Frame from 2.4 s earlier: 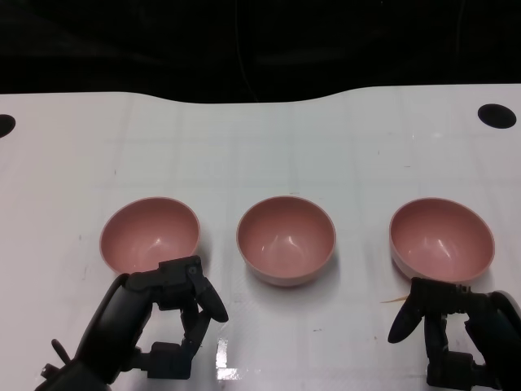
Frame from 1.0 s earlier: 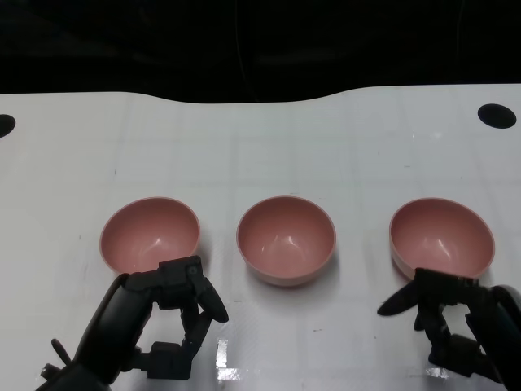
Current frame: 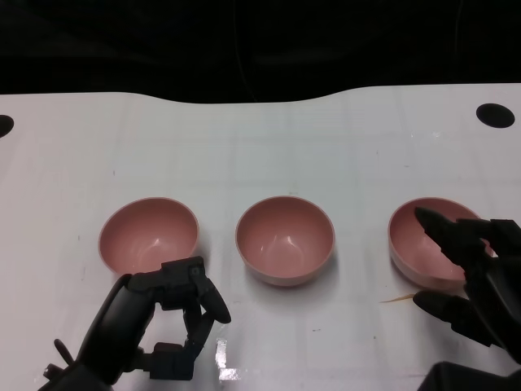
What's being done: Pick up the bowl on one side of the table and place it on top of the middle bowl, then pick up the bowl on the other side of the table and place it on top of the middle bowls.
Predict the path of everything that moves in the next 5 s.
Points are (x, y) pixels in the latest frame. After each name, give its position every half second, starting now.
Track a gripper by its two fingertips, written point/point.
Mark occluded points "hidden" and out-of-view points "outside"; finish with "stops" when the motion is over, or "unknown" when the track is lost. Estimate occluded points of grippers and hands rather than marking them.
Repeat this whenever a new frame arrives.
pink bowl: (441, 243) (441, 243) (448, 238) (402, 192) (338, 178) (295, 206) (290, 236) (286, 231) stops
left gripper: (212, 308)/(228, 322) (212, 308)/(229, 323) (212, 309)/(229, 323) (212, 309)/(229, 323) (213, 310)/(230, 325) (215, 312)/(233, 326) (218, 312)/(236, 326) (220, 311)/(239, 326) (215, 309)/(232, 321) (212, 304)/(229, 313) (217, 295)/(229, 263)
right gripper: (414, 298)/(415, 209) (418, 301)/(409, 232) (415, 286)/(410, 250) (378, 244)/(376, 207) (328, 234)/(323, 196) (294, 258)/(282, 221) (291, 284)/(273, 246) (293, 285)/(266, 237) (323, 286)/(296, 227) (369, 299)/(339, 276) (407, 304)/(370, 317)

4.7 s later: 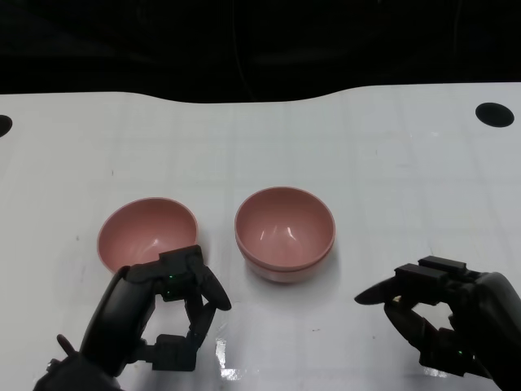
pink bowl: (150, 242) (150, 242) (150, 242) (150, 242) (148, 238) (167, 212) (205, 169) (264, 172) (285, 215) (287, 228) (287, 229)
left gripper: (212, 302)/(229, 310) (219, 292)/(229, 240) (196, 293)/(211, 237) (171, 295)/(192, 239) (161, 289)/(182, 242) (184, 262)/(197, 224) (222, 224)/(228, 188) (271, 230)/(279, 194) (275, 262)/(294, 232) (277, 269)/(318, 211) (266, 276)/(309, 187)
right gripper: (387, 305)/(355, 300) (416, 304)/(378, 325) (417, 302)/(379, 328) (416, 301)/(379, 329) stops

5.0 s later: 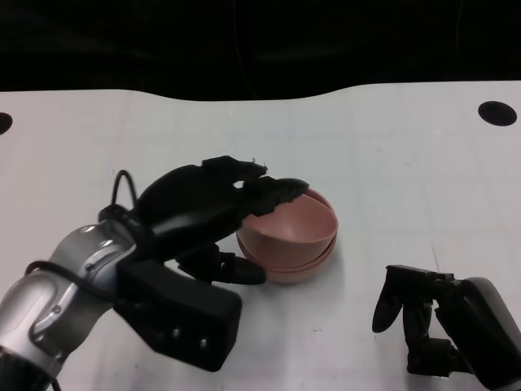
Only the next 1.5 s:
left gripper: (265, 276)/(309, 186) (246, 279)/(267, 194) (206, 266)/(239, 260) (193, 286)/(212, 304)
right gripper: (413, 301)/(375, 332) (413, 301)/(375, 332) (417, 305)/(380, 336) (422, 305)/(385, 335)

